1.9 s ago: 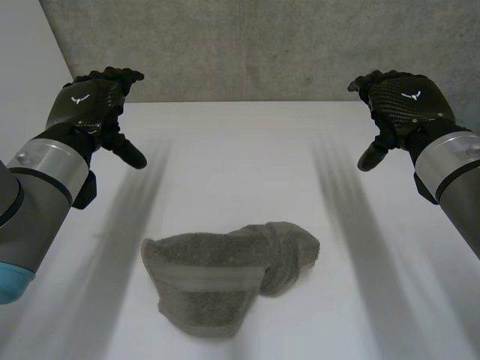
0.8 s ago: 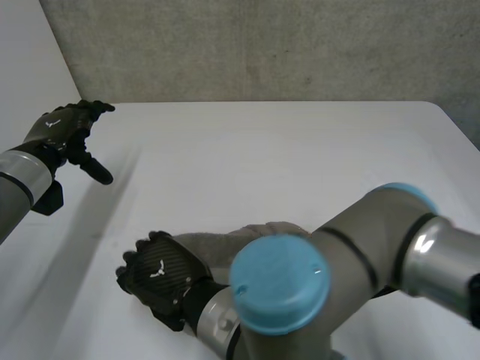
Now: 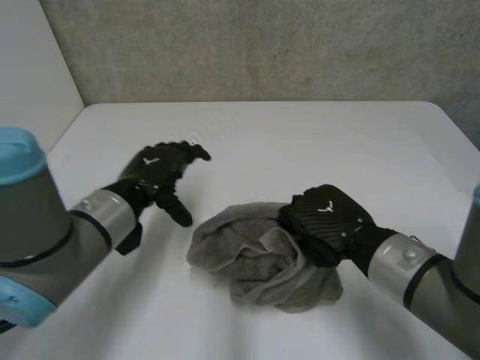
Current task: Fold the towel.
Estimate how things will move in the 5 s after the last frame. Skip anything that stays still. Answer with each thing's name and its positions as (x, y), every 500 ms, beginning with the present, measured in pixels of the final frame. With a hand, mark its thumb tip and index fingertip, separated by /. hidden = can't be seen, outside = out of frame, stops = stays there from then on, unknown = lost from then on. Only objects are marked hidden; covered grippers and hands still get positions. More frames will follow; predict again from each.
gray towel: (265, 255) (287, 252) (307, 199) (248, 203) (226, 206) (227, 210) (231, 212) (237, 212) (244, 213) (253, 214) (259, 215)
left hand: (187, 222)/(209, 158) (223, 245)/(239, 193) (227, 180)/(241, 146) (195, 217)/(207, 189) (187, 241)/(197, 208) (193, 251)/(204, 219) (198, 256)/(210, 223) (202, 261)/(216, 220) (206, 266)/(223, 217) (165, 267)/(182, 225) (142, 259)/(159, 223)
right hand: (301, 244)/(282, 217) (347, 234)/(329, 206) (360, 142)/(347, 116) (332, 195)/(316, 173) (335, 234)/(317, 195) (324, 247)/(310, 189) (321, 243)/(310, 187) (339, 233)/(328, 192) (357, 223)/(346, 196) (376, 226)/(364, 201) (387, 228)/(374, 205)

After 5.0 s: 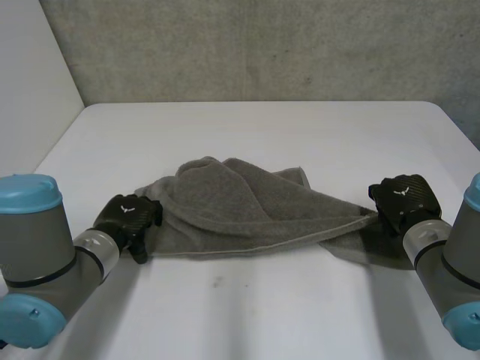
gray towel: (259, 215) (259, 215) (267, 209) (240, 148) (255, 189) (238, 148) (234, 151) (240, 171) (246, 182) (248, 198) (250, 193)
left hand: (142, 259)/(159, 223) (146, 259)/(163, 224) (148, 234)/(162, 214) (23, 90)/(43, 61) (109, 126)/(122, 111) (108, 138)/(119, 124) (112, 173)/(122, 158) (110, 205)/(121, 189) (101, 225)/(115, 210) (118, 199)/(133, 181) (132, 170)/(144, 151)
right hand: (387, 228)/(374, 205) (387, 229)/(374, 205) (392, 219)/(382, 196) (450, 101)/(427, 69) (379, 131)/(363, 110) (351, 147)/(335, 125) (347, 183)/(334, 160) (366, 214)/(351, 191) (389, 234)/(367, 209) (372, 201)/(354, 179) (362, 170)/(348, 149)

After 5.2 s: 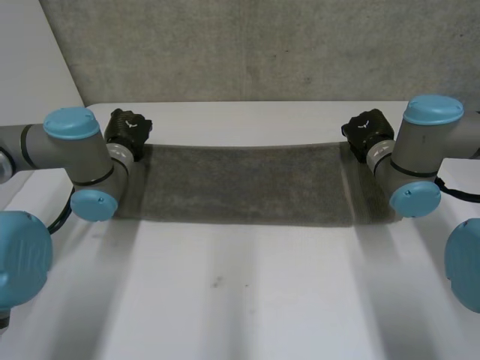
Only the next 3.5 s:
gray towel: (251, 186) (249, 193) (263, 194) (281, 196) (309, 205) (268, 204) (257, 205) (248, 207)
left hand: (136, 158)/(146, 139) (142, 156)/(153, 100) (133, 172)/(142, 109) (124, 197)/(134, 129) (119, 200)/(129, 130) (122, 200)/(131, 130) (130, 198)/(141, 126) (159, 183)/(167, 108)
right hand: (360, 158)/(348, 137) (374, 149)/(357, 96) (404, 167)/(390, 124) (436, 200)/(424, 174) (429, 191)/(413, 159) (304, 209)/(277, 161) (298, 213)/(272, 170) (270, 209)/(245, 155)

